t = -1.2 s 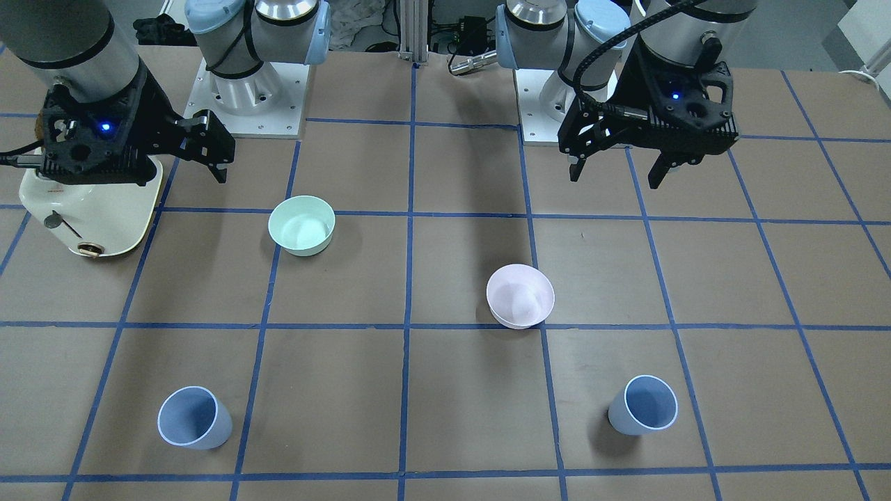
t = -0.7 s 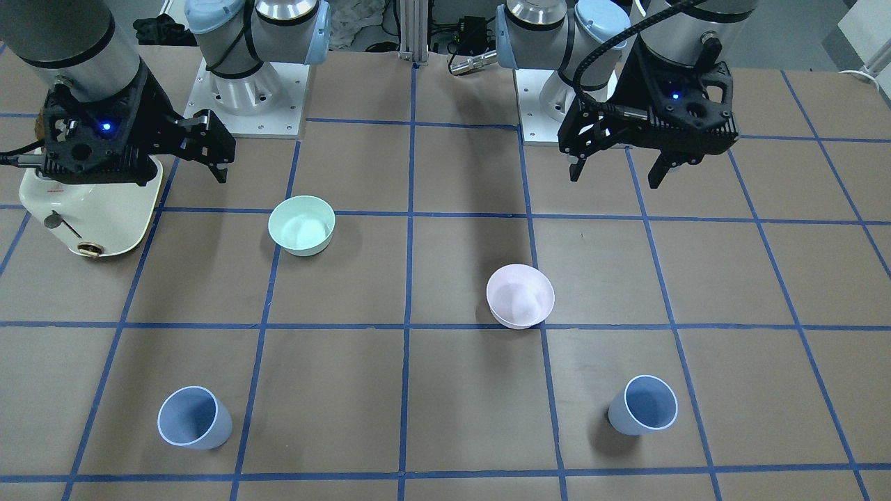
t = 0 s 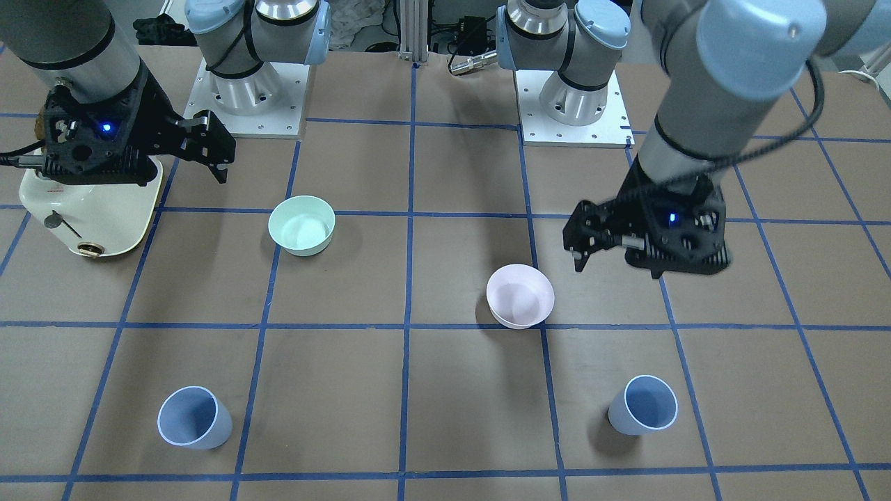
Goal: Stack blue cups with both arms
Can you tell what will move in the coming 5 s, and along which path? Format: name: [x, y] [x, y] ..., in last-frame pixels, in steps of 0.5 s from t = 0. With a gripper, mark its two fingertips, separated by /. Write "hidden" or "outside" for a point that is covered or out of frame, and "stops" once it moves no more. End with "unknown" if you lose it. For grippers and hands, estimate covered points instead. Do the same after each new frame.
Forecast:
blue cup: [643, 405] [643, 405] [643, 405] [631, 402] [510, 374] [450, 345] [423, 315] [396, 284] [391, 277] stops
blue cup: [194, 417] [194, 417] [194, 417] [194, 417] [194, 417] [194, 417] [194, 417] [194, 417] [195, 413] [197, 406] [208, 393]
robot's left gripper: [649, 277]/[580, 270] [665, 381]/[601, 373] [648, 414]/[603, 408] [617, 421]/[613, 420] [502, 399]/[498, 399] [392, 317]/[389, 317] [377, 282]/[371, 281] [434, 288]/[386, 281] [533, 247]/[466, 239] [592, 166]/[524, 156] [621, 174]/[551, 164]
robot's right gripper: [222, 178]/[149, 180] [224, 179]/[152, 182] [225, 182]/[153, 184] [217, 202]/[144, 200] [198, 316]/[123, 315] [183, 396]/[110, 399] [184, 426]/[115, 429] [191, 425]/[125, 428] [200, 418]/[136, 421] [196, 412]/[158, 413] [178, 397]/[175, 397]

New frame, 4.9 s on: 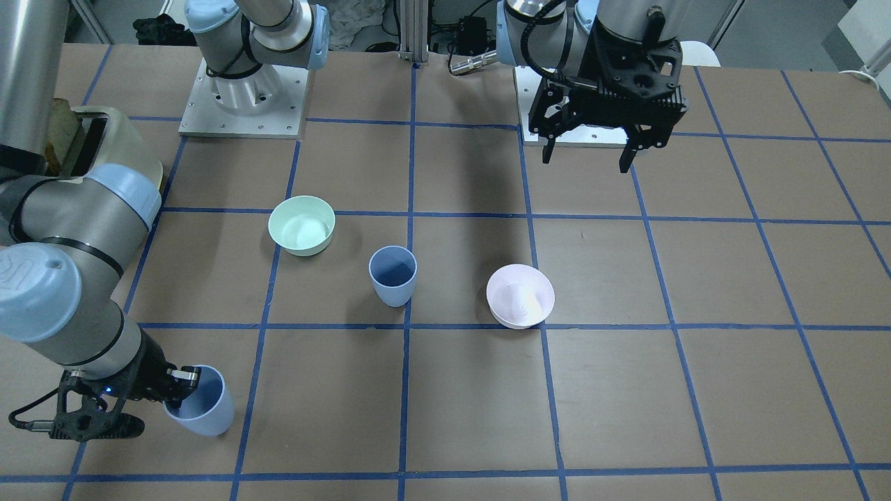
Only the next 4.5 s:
blue cup: [199, 401] [262, 348] [324, 296] [380, 249] [384, 253] [387, 257] stops
robot's left gripper: [615, 171]/[546, 162] [638, 175]/[567, 167] stops
robot's right gripper: [179, 401]/[176, 401] [227, 337]/[224, 337] [331, 260]/[329, 259] [358, 241]/[356, 240] [369, 236]/[367, 235] [368, 240]/[365, 239] [376, 249]/[330, 240] [284, 277]/[218, 268] [226, 215]/[156, 210] [246, 183]/[177, 181]

